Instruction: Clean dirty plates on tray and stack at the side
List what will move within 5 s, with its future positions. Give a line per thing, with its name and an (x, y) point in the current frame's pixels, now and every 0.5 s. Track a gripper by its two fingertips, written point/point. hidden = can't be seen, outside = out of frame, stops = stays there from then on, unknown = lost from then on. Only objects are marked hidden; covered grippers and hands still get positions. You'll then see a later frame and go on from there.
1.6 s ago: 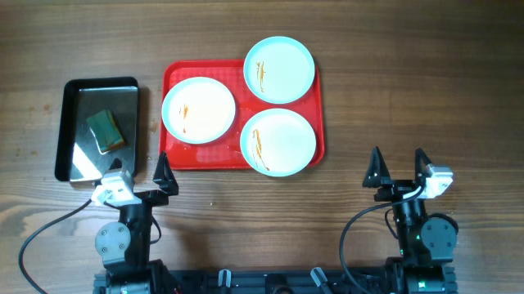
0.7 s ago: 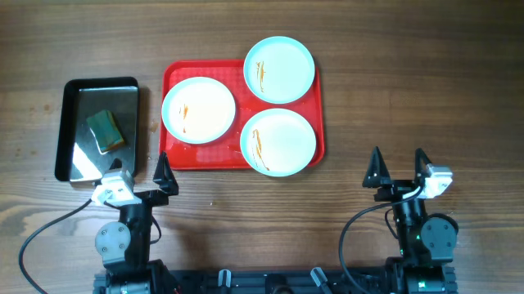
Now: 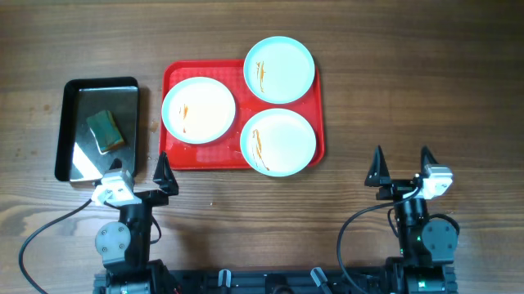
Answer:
green and yellow sponge: (106, 131) hidden hidden hidden hidden hidden (106, 131) (106, 131) (107, 133) (109, 134) (115, 116)
robot's left gripper: (120, 159)/(161, 153) (120, 154)/(162, 150) (112, 141)/(155, 134) (120, 130)/(159, 113) (121, 129)/(156, 107) (97, 137)/(134, 112) (93, 131)/(124, 112) (91, 138)/(117, 122) (96, 136)/(117, 124) (110, 132)/(110, 132) (95, 102)/(95, 102)
robot's right gripper: (379, 146)/(422, 147) (384, 143)/(432, 137) (373, 100)/(422, 87) (345, 58)/(383, 49) (342, 56)/(379, 48) (340, 62)/(376, 56) (340, 65)/(375, 59) (340, 64)/(375, 59) (338, 66)/(373, 61) (337, 60)/(368, 55) (261, 56)/(280, 53)

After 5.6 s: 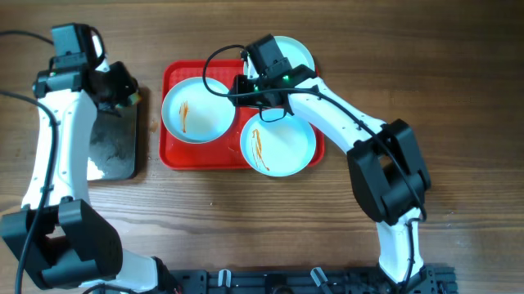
green and yellow sponge: (129, 98) (160, 85) (174, 91) (186, 114) (194, 126) (193, 119) (207, 114) (186, 96) (141, 99) (120, 113) (120, 114)
light blue plate: (198, 110) (198, 110) (196, 109) (198, 110) (202, 112) (202, 110) (203, 107) (202, 101) (200, 103) (198, 106) (203, 91)
robot's left gripper: (125, 88)/(125, 88) (156, 72)/(156, 72) (185, 82)/(185, 82) (178, 106)/(178, 106) (205, 111)/(205, 111) (188, 104)/(188, 104) (219, 112)/(220, 112) (186, 88)/(186, 88) (128, 93)/(128, 93) (116, 104)/(116, 104) (118, 105)/(118, 105)
robot's right gripper: (230, 96)/(241, 97) (230, 101)/(239, 103) (231, 105)/(232, 105) (233, 103)/(233, 104) (237, 100)/(238, 100) (235, 102)/(235, 102) (237, 100)/(237, 100) (237, 101)/(238, 101) (229, 96)/(242, 98) (232, 103)/(233, 103) (250, 80)/(250, 80)

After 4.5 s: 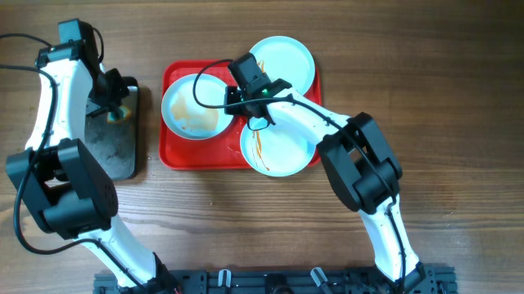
green and yellow sponge: (119, 114) (120, 114) (121, 114) (130, 107) (140, 100) (160, 101) (184, 106) (199, 118) (199, 115) (198, 119) (167, 99)
light blue plate: (198, 106) (203, 90) (208, 74) (211, 80) (214, 90) (212, 94) (206, 96) (205, 102) stops
robot's left gripper: (116, 105)/(116, 105) (118, 105)/(118, 105) (119, 105)/(119, 105) (118, 104)/(119, 104) (131, 98)/(131, 98) (180, 88)/(180, 88) (199, 113)/(199, 113) (193, 97)/(193, 97) (218, 100)/(219, 100) (191, 118)/(191, 118) (182, 100)/(182, 100)
robot's right gripper: (233, 103)/(233, 103) (252, 80)/(252, 80) (242, 68)/(242, 68) (239, 49)/(239, 49) (254, 71)/(254, 71) (242, 98)/(243, 98) (241, 99)/(241, 99) (241, 99)/(241, 99) stops

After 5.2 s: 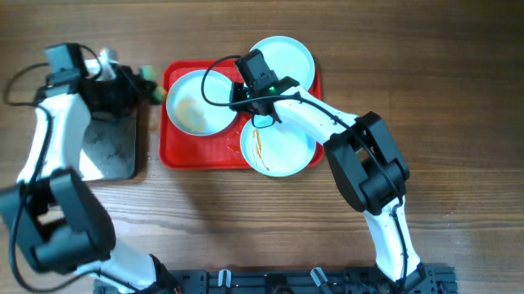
green and yellow sponge: (151, 85) (124, 111) (121, 119) (121, 120) (121, 120) (121, 120) (122, 121) (122, 121) (122, 121) (122, 121) (143, 113)
light blue plate: (202, 103) (210, 94) (215, 65) (218, 77) (305, 83) (370, 89) (373, 101) (374, 106) stops
light blue plate: (278, 142) (278, 142) (278, 142) (278, 142) (278, 142) (278, 142) (278, 142) (274, 144) (268, 148) (224, 127) (224, 127)
robot's left gripper: (156, 88)/(156, 88) (112, 109)/(113, 108) (114, 116)/(114, 115) (114, 115)/(114, 115) (114, 115)/(114, 115) (114, 115)/(114, 115) (114, 117)/(114, 116) (114, 117)/(115, 117) (114, 116)/(114, 116) (114, 116)/(114, 116) (140, 104)/(140, 104)
robot's right gripper: (233, 99)/(242, 101) (243, 100)/(244, 100) (239, 65)/(239, 65) (239, 55)/(239, 55) (307, 57)/(307, 57) (403, 123)/(404, 123) (347, 87)/(365, 96) (310, 145)/(321, 148) (305, 148)/(305, 148) (248, 115)/(254, 116) (256, 119)/(261, 120)

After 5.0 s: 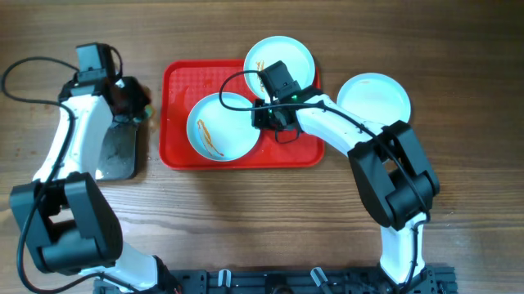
green and yellow sponge: (143, 113) (183, 102) (199, 98) (210, 95) (208, 107) (199, 128) (199, 137) (203, 133) (204, 129) (199, 131) (200, 135)
light blue plate: (224, 127) (221, 114) (220, 111) (220, 112) (217, 118) (214, 126) (215, 127) (216, 120) (217, 116) (215, 122) (213, 128)
robot's left gripper: (140, 104)/(140, 104) (180, 86)/(180, 86) (202, 106)/(203, 106) (223, 105)/(224, 104) (203, 95)/(203, 95) (195, 124)/(195, 124) (217, 127)/(217, 127) (205, 109)/(205, 109) (215, 126)/(215, 126) (211, 99)/(211, 99) (201, 134)/(201, 134)
robot's right gripper: (256, 119)/(261, 120) (256, 115)/(256, 115) (256, 116)/(256, 116) (256, 115)/(256, 115) (252, 116)/(252, 116) (249, 118)/(249, 118) (252, 117)/(252, 117) (253, 115)/(253, 115) (252, 115)/(253, 116) (253, 114)/(253, 114) (248, 117)/(248, 117)

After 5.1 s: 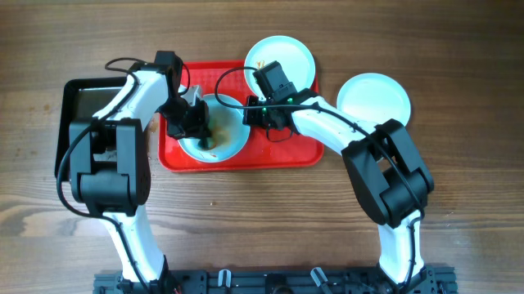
green and yellow sponge: (206, 139) (215, 106) (169, 102) (165, 107) (161, 111) (161, 111) (162, 110) (162, 109) (165, 105) (171, 104) (175, 102)
light blue plate: (214, 128) (213, 113) (214, 114) (228, 110) (241, 101) (245, 77) (234, 91) (219, 115) (210, 130) (209, 124) (208, 114)
robot's left gripper: (209, 136)/(209, 136) (216, 101)/(217, 101) (169, 94)/(170, 94) (160, 103)/(160, 103) (160, 103)/(160, 103) (160, 103)/(160, 103) (160, 103)/(160, 103) (160, 103)/(160, 103) (163, 98)/(164, 98) (167, 97)/(167, 97) (197, 115)/(197, 115)
robot's right gripper: (248, 117)/(248, 117) (249, 115)/(250, 115) (248, 111)/(251, 112) (247, 121)/(247, 121) (284, 94)/(284, 94) (274, 72)/(274, 72) (266, 70)/(266, 70) (246, 123)/(251, 123) (225, 103)/(237, 97) (238, 104)/(239, 104) (244, 108)/(245, 108)

